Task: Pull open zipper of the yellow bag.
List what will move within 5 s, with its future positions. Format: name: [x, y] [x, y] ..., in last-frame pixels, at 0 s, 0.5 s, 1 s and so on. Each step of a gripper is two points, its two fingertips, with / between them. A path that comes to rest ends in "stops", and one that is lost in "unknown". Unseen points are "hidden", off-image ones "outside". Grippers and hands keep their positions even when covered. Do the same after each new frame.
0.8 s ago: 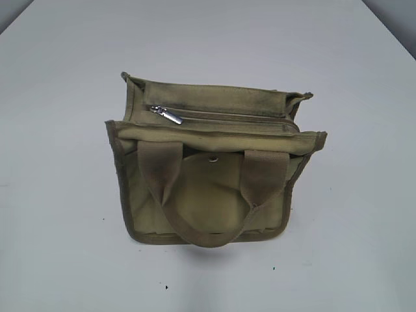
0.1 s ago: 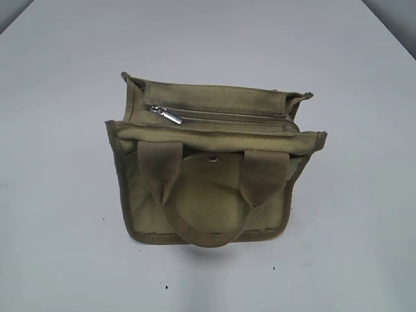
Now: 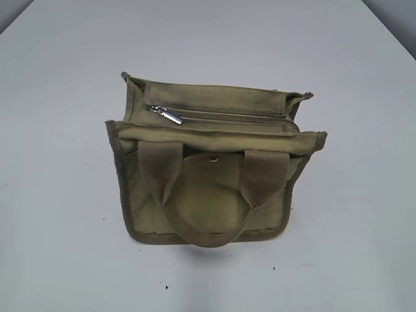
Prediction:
olive-yellow canvas bag: [212, 161] [212, 161] [212, 161] [212, 161] [212, 161] [214, 159] [217, 158] [217, 158] [218, 158] [219, 158] [221, 158]
robot's left gripper: outside outside outside [39, 87]/[52, 70] [126, 102]/[140, 89] [161, 103]/[175, 91] [175, 90]/[176, 89] [176, 90]/[177, 89] [178, 88]/[179, 87] [181, 88]/[182, 87] [184, 88]/[185, 87]
robot's right gripper: outside outside outside [348, 164]/[380, 127] [235, 103]/[257, 72] [213, 94]/[232, 65] [182, 111]/[195, 86] [172, 113]/[186, 90] [174, 117]/[180, 107] [183, 123]/[183, 123] [282, 126]/[282, 126]

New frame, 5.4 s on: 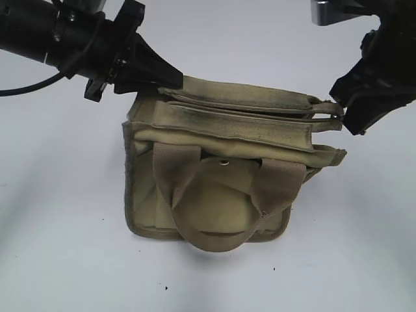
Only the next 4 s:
olive-yellow canvas bag: [222, 158] [216, 159] stops
robot's left gripper: [184, 88]/[185, 87] [157, 88]/[175, 74] outside outside stops
robot's right gripper: [351, 132]/[351, 132] [333, 132]/[365, 120] outside outside stops

